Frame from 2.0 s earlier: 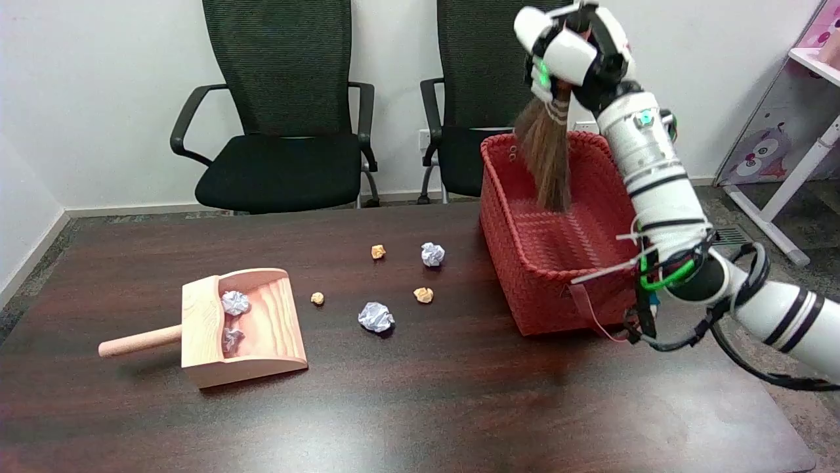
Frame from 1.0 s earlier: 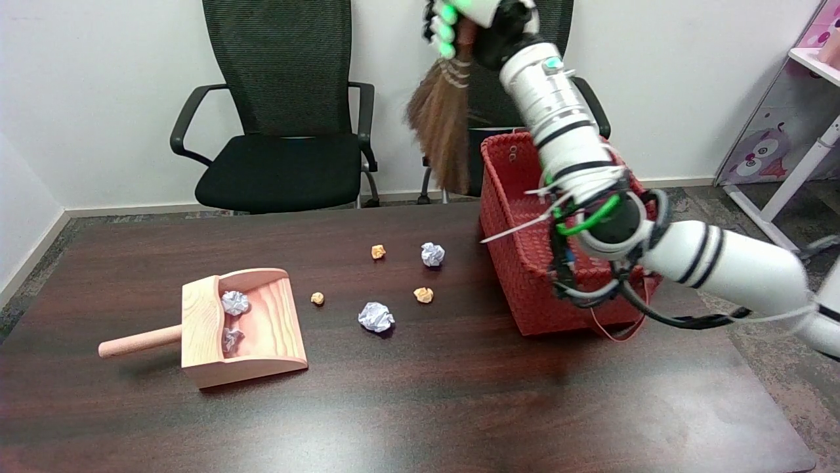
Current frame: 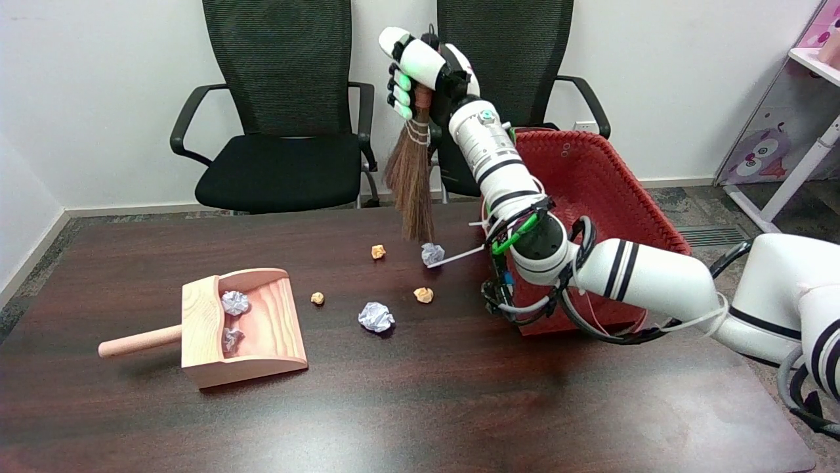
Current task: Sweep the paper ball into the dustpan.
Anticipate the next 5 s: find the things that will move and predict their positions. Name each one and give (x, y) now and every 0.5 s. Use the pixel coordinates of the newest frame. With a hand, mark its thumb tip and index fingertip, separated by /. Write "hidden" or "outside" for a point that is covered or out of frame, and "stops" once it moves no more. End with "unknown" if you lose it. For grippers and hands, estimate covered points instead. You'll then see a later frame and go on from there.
brown straw hand broom: (413, 160) (422, 169) (424, 170) (405, 185) (423, 173) (448, 182) (436, 215) (416, 227) (422, 224) (431, 228) (428, 233)
white five-fingered robot hand: (385, 35)/(407, 85) (386, 54)/(410, 98) (374, 59)/(404, 101) (330, 87)/(371, 122) (328, 98)/(371, 125) (347, 118)/(387, 141) (334, 156)/(374, 175) (318, 170)/(355, 190) (324, 165)/(361, 187) (338, 166)/(373, 188) (341, 167)/(374, 190)

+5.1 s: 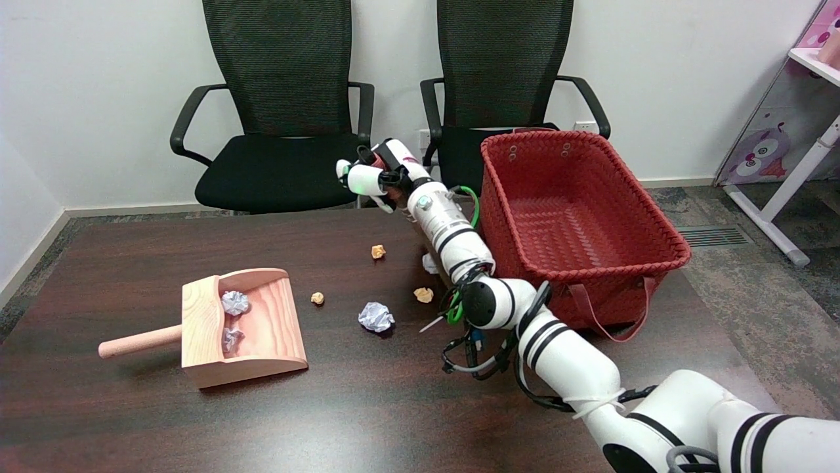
brown straw hand broom: (427, 234) (408, 246) (389, 258) (370, 269) (349, 269) (328, 269) (323, 265) (343, 253) (354, 266) (363, 286) (371, 305)
small gray paper ball: (433, 263) (408, 272) (383, 281) (358, 290) (329, 307) (300, 324) (282, 334) stops
large gray paper ball: (377, 317) (366, 318) (355, 320) (344, 322) (331, 331) (318, 339) (310, 344) stops
orange paper ball: (378, 251) (367, 254) (356, 256) (345, 259) (316, 279) (287, 298) (269, 310) stops
orange paper ball: (424, 296) hidden hidden hidden hidden hidden (335, 361) stops
white five-fingered robot hand: (341, 167)/(374, 191) (335, 164)/(364, 192) (329, 162)/(355, 194) (323, 159)/(345, 196) (320, 148)/(343, 182) (317, 138)/(340, 168) (313, 131)/(338, 165) (307, 130)/(338, 175) (306, 148)/(337, 198) (307, 170)/(337, 224) (307, 192)/(337, 250)

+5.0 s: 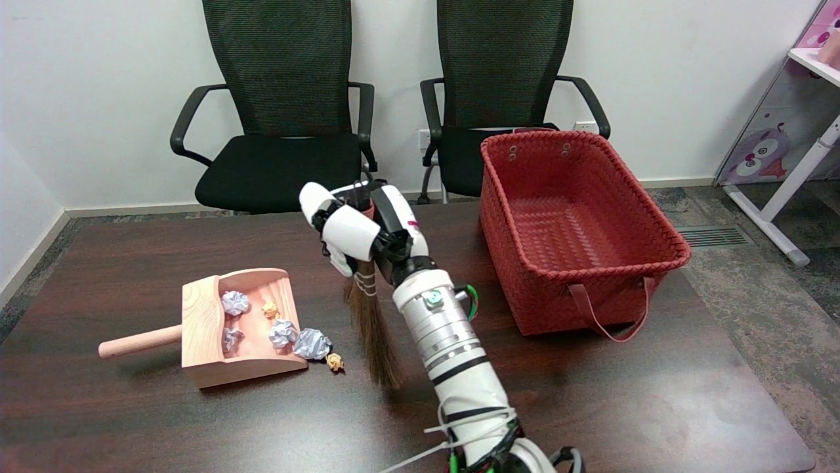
brown straw hand broom: (371, 305) (375, 298) (379, 293) (374, 302) (355, 313) (338, 316) (324, 314) (316, 308) (325, 296) (339, 302) (340, 315)
white five-fingered robot hand: (307, 192)/(337, 250) (310, 186)/(337, 245) (311, 184)/(336, 242) (296, 196)/(328, 252) (272, 215)/(309, 264) (251, 225)/(291, 270) (234, 226)/(276, 270) (227, 219)/(268, 265) (248, 196)/(281, 249) (274, 200)/(302, 254) (276, 213)/(302, 265)

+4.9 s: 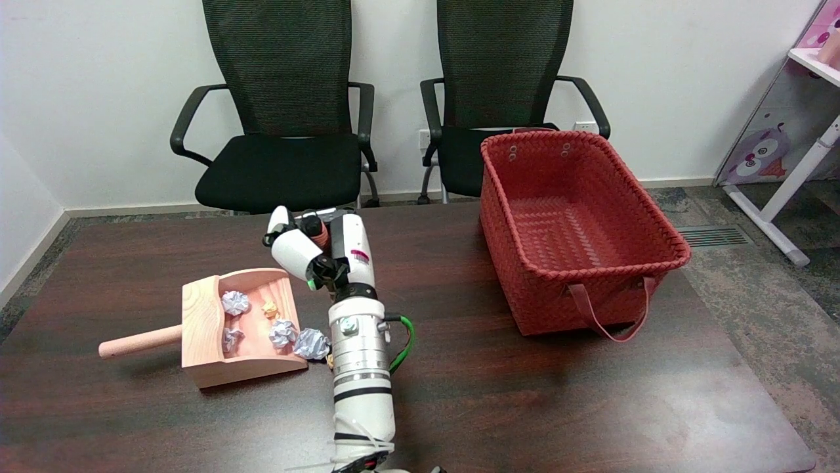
brown straw hand broom: (343, 314) (329, 319) (324, 315) (310, 300) (311, 268) (309, 258) (301, 268) (287, 280) (274, 292) (268, 309) (253, 296)
small gray paper ball: (283, 334) (283, 334) (283, 334) (252, 331) stops
large gray paper ball: (311, 344) (311, 344) (310, 343) (276, 335) (277, 336) (277, 336) (277, 336) (276, 336) (276, 336) hidden hidden
orange paper ball: (335, 361) hidden hidden (286, 349) (287, 350) (287, 351) (287, 351) (287, 351) (287, 351) hidden hidden
white five-fingered robot hand: (280, 212)/(304, 264) (261, 221)/(290, 269) (256, 212)/(282, 265) (285, 175)/(291, 234) (339, 146)/(332, 186) (347, 135)/(338, 172) (302, 161)/(304, 198) (243, 203)/(261, 237) (184, 245)/(217, 276) (146, 277)/(188, 305) (136, 250)/(184, 282)

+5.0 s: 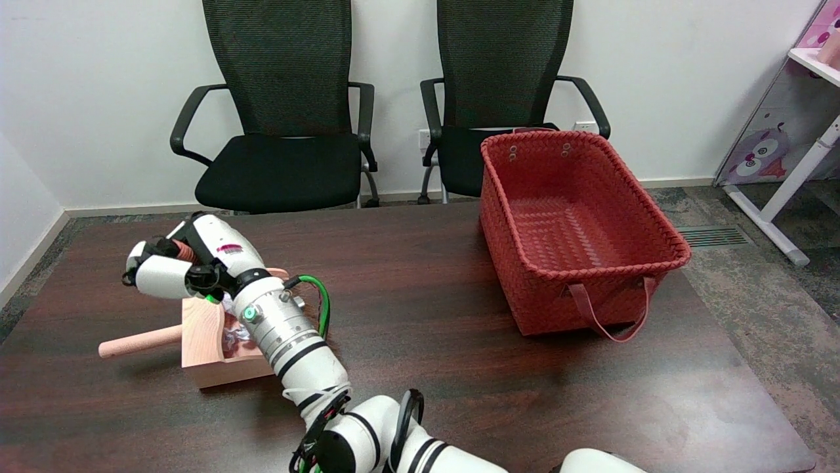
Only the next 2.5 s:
brown straw hand broom: (253, 296) (255, 292) (244, 309) (262, 280) (280, 252) (294, 229)
large gray paper ball: hidden (264, 338) (239, 346) stops
white five-fingered robot hand: (136, 250)/(184, 282) (160, 208)/(194, 256) (192, 191)/(205, 244) (229, 155)/(240, 205) (267, 119)/(275, 166) (297, 91)/(303, 134)

